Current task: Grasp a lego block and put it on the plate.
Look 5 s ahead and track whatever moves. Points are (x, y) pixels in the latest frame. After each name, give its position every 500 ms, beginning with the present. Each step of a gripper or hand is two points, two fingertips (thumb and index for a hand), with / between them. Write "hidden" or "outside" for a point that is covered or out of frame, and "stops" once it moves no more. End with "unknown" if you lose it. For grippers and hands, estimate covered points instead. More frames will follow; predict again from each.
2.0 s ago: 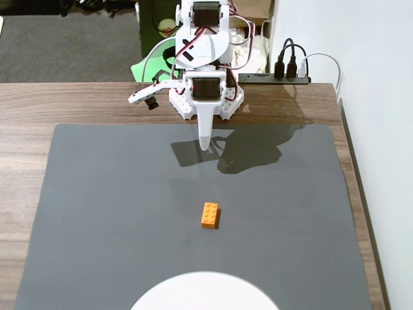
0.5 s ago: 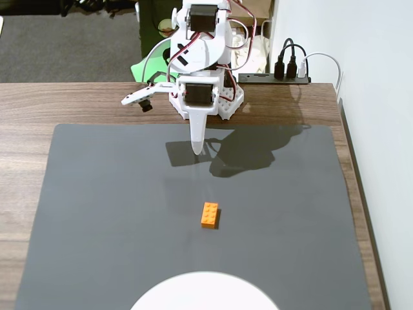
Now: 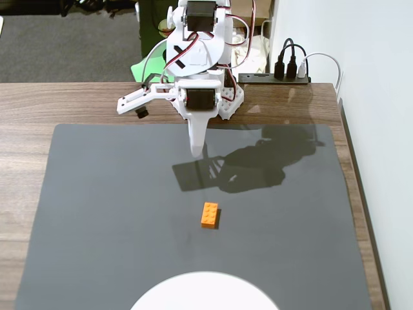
white plate: (205, 294) (205, 294) (205, 294) (205, 294) (205, 294) (205, 294) (205, 294) (205, 294) (205, 294) (200, 293) (178, 290)
dark gray mat: (193, 220) (193, 220) (193, 220) (193, 220) (193, 220) (193, 220) (193, 220) (194, 220) (194, 220) (185, 218) (173, 215)
human hand: outside outside outside outside outside outside (0, 155)/(24, 149) (1, 168)/(50, 151) (0, 169)/(52, 151) (0, 167)/(46, 151) (0, 159)/(37, 143)
gripper: (196, 157)/(196, 158) (191, 169)/(191, 169) (192, 178)/(201, 183) (206, 181)/(239, 190) (196, 182)/(243, 184) (194, 198)/(240, 202) (194, 211)/(239, 218) (206, 221)/(251, 228) (208, 221)/(253, 228) (211, 215)/(256, 221) (210, 208)/(255, 215)

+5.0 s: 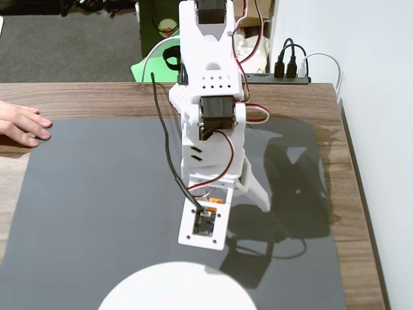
orange lego block: (214, 211) (214, 215) (215, 215) (221, 216) (222, 216) (217, 215) (217, 215) (207, 214) (189, 230) (183, 261) (190, 274)
human hand: (0, 159)/(37, 143) (0, 160)/(42, 145) (0, 150)/(38, 136) (0, 149)/(37, 135) outside outside outside outside outside outside outside
gripper: (210, 208)/(255, 215) (209, 209)/(254, 215) (208, 216)/(253, 224) (215, 218)/(239, 223) (215, 219)/(231, 222) (211, 219)/(222, 221) (214, 219)/(222, 221) (207, 219)/(216, 220) (181, 227)/(191, 226) (177, 273)/(187, 272) (185, 286)/(195, 285)

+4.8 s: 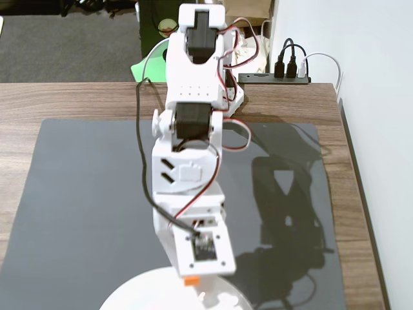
orange lego block: (190, 274) hidden hidden (188, 290) (191, 298) stops
gripper: (185, 280)/(195, 279) (186, 282)/(195, 281) (177, 280)/(186, 280) (177, 285)/(186, 285) (175, 291)/(202, 292) (189, 265)/(217, 267) (204, 204)/(230, 208) (211, 147)/(213, 148) (209, 157)/(209, 157) (208, 155)/(208, 155) (201, 150)/(201, 150)

